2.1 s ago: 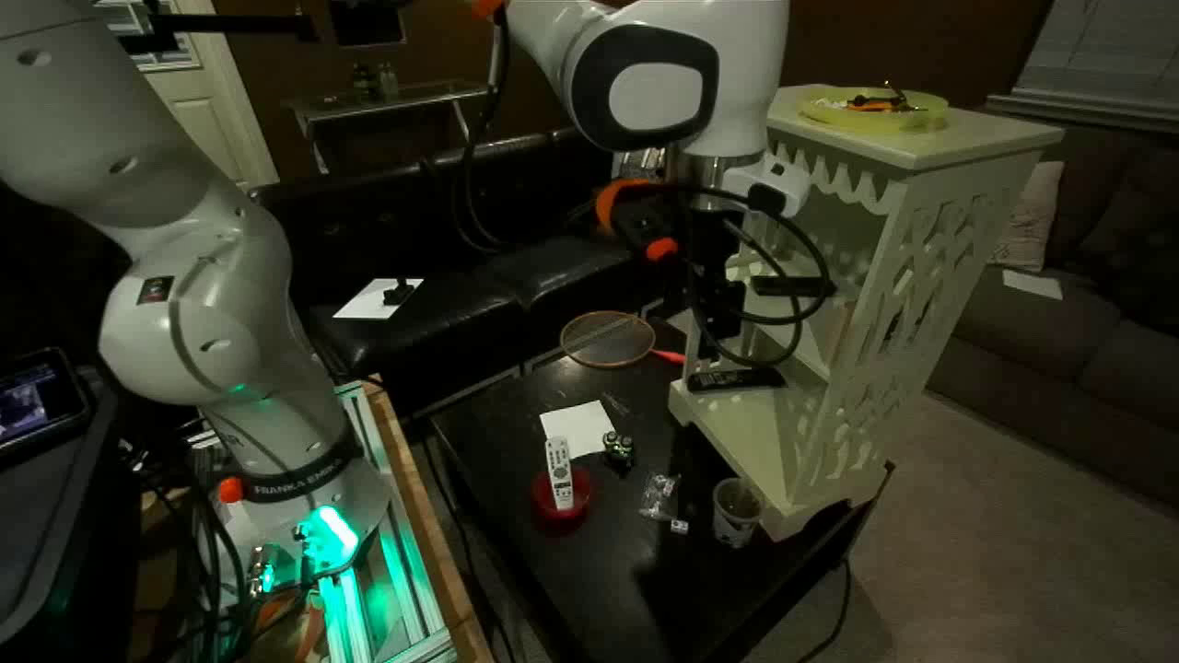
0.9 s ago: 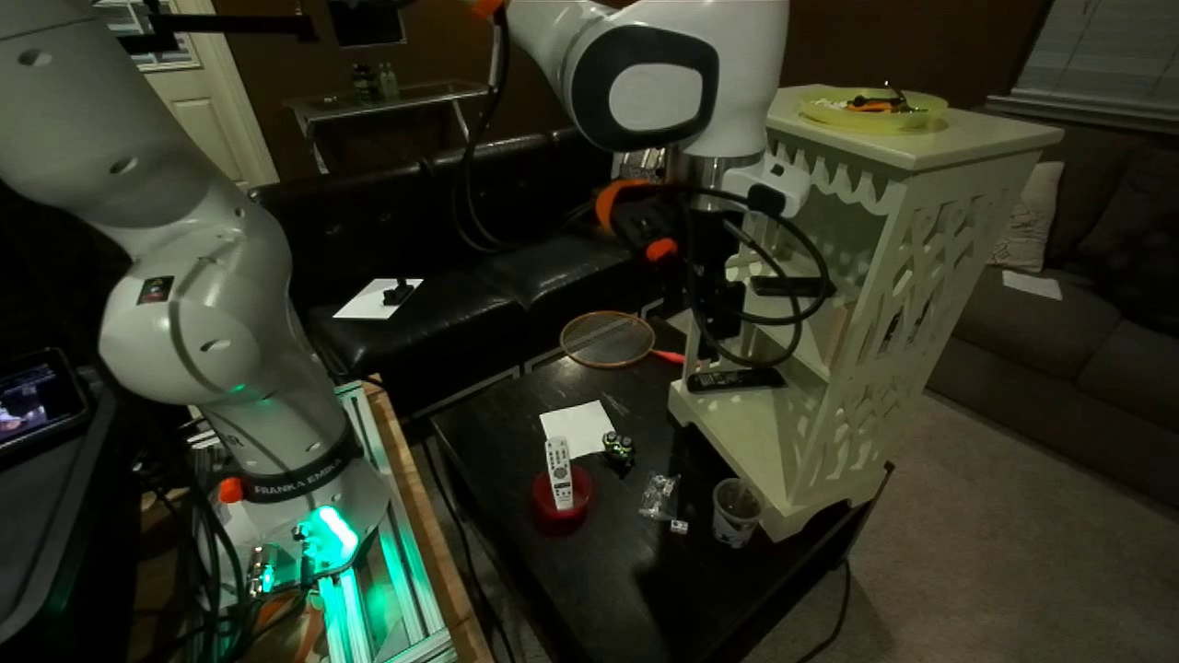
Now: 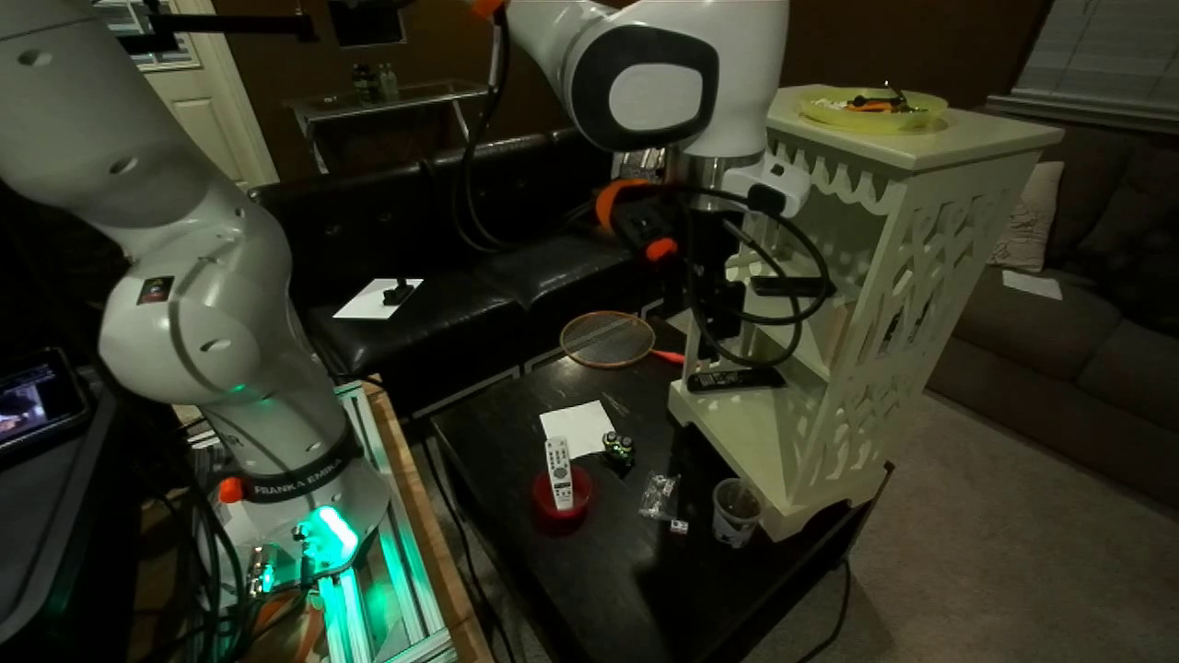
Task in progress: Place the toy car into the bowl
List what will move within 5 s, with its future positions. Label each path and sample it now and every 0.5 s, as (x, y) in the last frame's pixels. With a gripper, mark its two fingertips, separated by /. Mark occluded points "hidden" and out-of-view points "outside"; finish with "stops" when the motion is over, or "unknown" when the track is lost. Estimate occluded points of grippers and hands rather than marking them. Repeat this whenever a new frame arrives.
gripper: (712, 356)/(678, 315) (712, 356)/(678, 315) (712, 356)/(678, 315) (695, 340)/(665, 301) (630, 284)/(611, 251) (627, 285)/(609, 252) (574, 334)/(568, 300) (555, 395)/(557, 363) (563, 396)/(568, 363) (575, 440)/(588, 411) (585, 437)/(600, 410)

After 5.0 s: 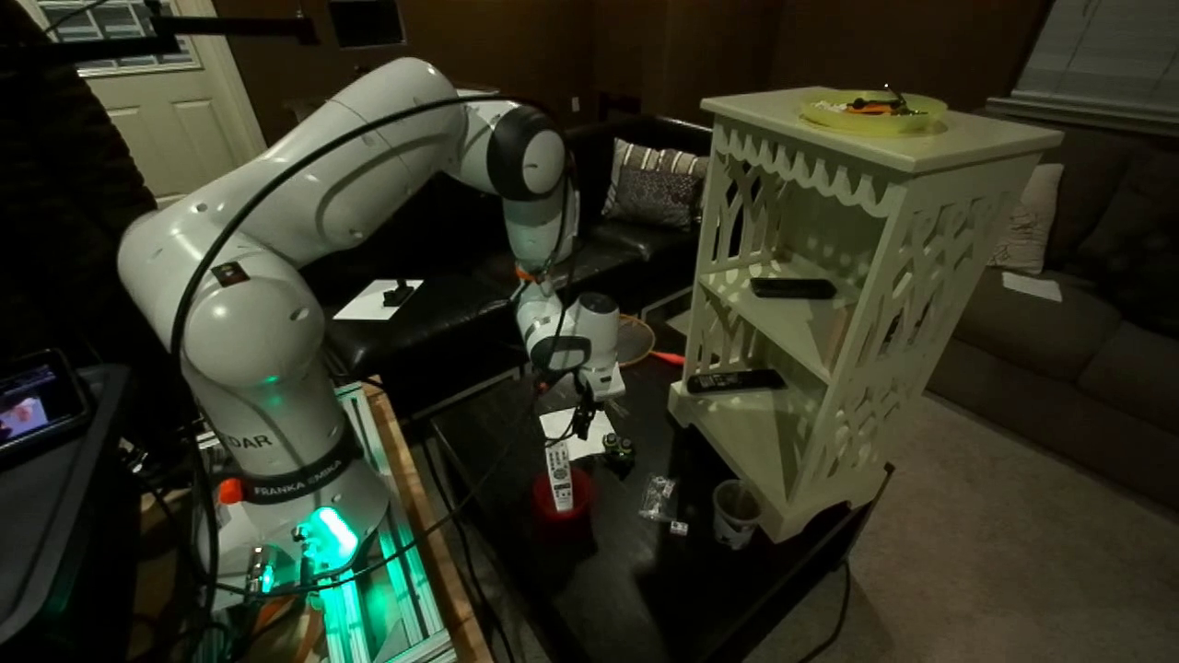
black and green toy car: (619, 449) (619, 449) (619, 449) (619, 449) (617, 449) (614, 434) (584, 437) (562, 441) (559, 446) (562, 466) (560, 483)
gripper: (585, 437)/(600, 410) (594, 442)/(608, 415) (604, 446)/(618, 419) (612, 460)/(626, 433) (616, 463)/(624, 448) (612, 447)/(622, 432) (591, 454)/(603, 442) (552, 454)/(565, 445) (548, 457)/(563, 449) (552, 471)/(569, 464) (543, 483)/(559, 476)

